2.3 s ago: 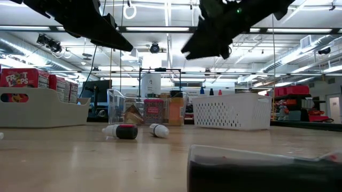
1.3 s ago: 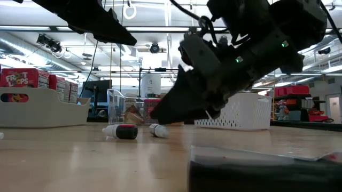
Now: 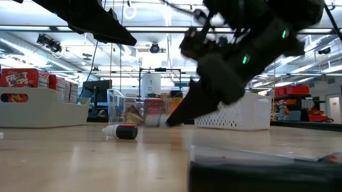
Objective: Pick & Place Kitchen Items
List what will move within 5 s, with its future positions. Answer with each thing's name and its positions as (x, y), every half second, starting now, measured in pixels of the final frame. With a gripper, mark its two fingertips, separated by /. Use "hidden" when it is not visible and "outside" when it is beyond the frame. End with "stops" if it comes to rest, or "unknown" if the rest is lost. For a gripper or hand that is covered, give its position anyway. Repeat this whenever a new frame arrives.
small dark bottle with white cap: (159, 121) (206, 93) (235, 77) hidden hidden hidden hidden hidden hidden hidden hidden
red-labelled food coloring bottle: (121, 132) (121, 132) (121, 132) (121, 132) (121, 132) (121, 132) (122, 132) (128, 130) (147, 116) (162, 102) (162, 101)
robot's left gripper: (135, 43)/(130, 37) (135, 43)/(130, 37) (135, 43)/(130, 37) (135, 43)/(130, 37) (130, 47)/(125, 38) (121, 100)/(112, 100) (121, 130)/(111, 134) (128, 136)/(123, 138) (147, 122)/(145, 124) (162, 106)/(161, 106) (162, 105)/(162, 105)
robot's right gripper: (169, 125)/(170, 124) (219, 69)/(219, 70) (244, 91)/(246, 90) (241, 105)/(245, 102) (211, 82)/(215, 83) (200, 60)/(201, 64) (191, 32)/(190, 44) (180, 47)/(178, 58) (168, 96)/(168, 98) (160, 101)/(162, 103) (163, 105)/(164, 106)

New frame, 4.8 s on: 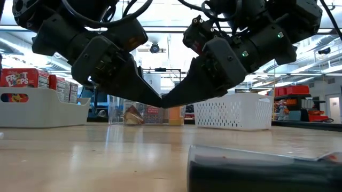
red-labelled food coloring bottle: (163, 101) (161, 101) (162, 101) (161, 102) (160, 102) (160, 102) (174, 93) hidden hidden hidden hidden
robot's left gripper: (163, 105)/(162, 105) (162, 106)/(161, 106) (162, 106)/(161, 107) (159, 110)/(158, 111) (160, 108)/(159, 109) (160, 108)/(159, 109) (158, 111)/(157, 113) (155, 114)/(154, 117) (158, 111)/(157, 112) (162, 91)/(159, 90) (152, 99)/(151, 101)
robot's right gripper: (163, 105)/(164, 105) (163, 105)/(164, 106) (162, 103)/(163, 104) (160, 99)/(161, 100) (162, 103)/(163, 104) (162, 104)/(163, 104) (176, 92)/(176, 93) (215, 65)/(217, 64) (241, 89)/(243, 88) (230, 91)/(235, 89) (212, 29)/(209, 39)

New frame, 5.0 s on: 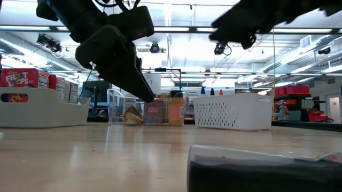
clear bottle of dark liquid: (278, 173) (278, 173) (278, 173) (260, 138) (242, 103) (228, 75) hidden hidden hidden hidden hidden
robot's left gripper: (152, 99)/(151, 101) (153, 97)/(154, 99) (152, 98)/(153, 100) (152, 98)/(152, 100) (153, 98)/(153, 99) (154, 97)/(155, 98) (155, 97)/(155, 97) (156, 77)/(156, 70) (71, 84)/(65, 73) (11, 101)/outside outside
robot's right gripper: (212, 29)/(209, 39) (278, 22)/(239, 49) outside/(254, 151) (269, 177)/(234, 165) (217, 117)/(213, 115) (233, 79)/(235, 77) (233, 94)/(238, 91) (217, 86)/(223, 83) (175, 30)/(178, 35) (174, 34)/(177, 38) (175, 36)/(177, 40)

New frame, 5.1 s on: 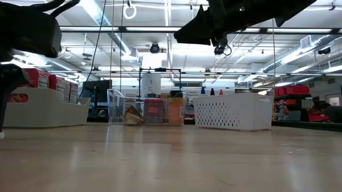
small dark bottle with white cap: (1, 136) (1, 134) (1, 134) hidden (1, 133) (57, 95) (113, 57) hidden hidden hidden hidden
robot's left gripper: outside (62, 123)/(61, 124) (53, 135)/(51, 135) (11, 138)/(1, 136) outside outside (118, 79)/(120, 78) outside outside outside outside
robot's right gripper: (175, 36)/(177, 40) (175, 36)/(177, 40) (175, 37)/(177, 41) (176, 40)/(178, 43) (176, 41)/(179, 44) (176, 41)/(179, 44) (176, 40)/(178, 44) (178, 21)/(174, 28) outside/(176, 2) outside/(176, 5) (180, 1)/(176, 6)

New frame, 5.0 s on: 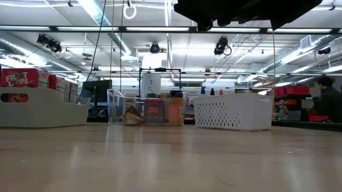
yellow food coloring bottle: hidden hidden hidden hidden hidden hidden hidden hidden hidden (29, 120) (123, 53)
robot's left gripper: outside (193, 0)/outside outside (152, 4)/outside (36, 46)/(31, 23) outside outside outside outside (41, 135)/(30, 137) (157, 64)/(159, 65)
robot's right gripper: (180, 1)/(176, 6) (180, 5)/(176, 10) (176, 17)/(174, 22) (201, 76)/(204, 75) (220, 99)/(224, 98) (216, 99)/(224, 97) (216, 98)/(224, 96) (214, 98)/(223, 97) (211, 96)/(219, 94) (181, 61)/(183, 65) (187, 48)/(181, 54)

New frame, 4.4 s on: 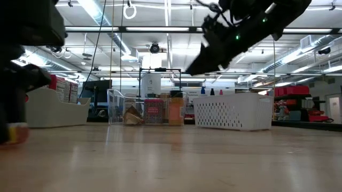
yellow food coloring bottle: (10, 134) (104, 67) (180, 13) hidden hidden (195, 9) (206, 56) hidden hidden hidden hidden
robot's left gripper: (6, 144)/outside (144, 79)/(146, 80) (191, 9)/(195, 7) outside outside outside (178, 3)/(193, 2) (176, 12)/(190, 10) (176, 12)/(190, 11) outside outside
robot's right gripper: (187, 74)/(192, 76) (185, 48)/(180, 54) (191, 28)/(180, 37) outside/(175, 3) outside (177, 14)/(176, 16) (190, 64)/(191, 64) (227, 105)/(229, 105) (220, 106)/(225, 105) (216, 103)/(222, 101) (209, 34)/(211, 38)

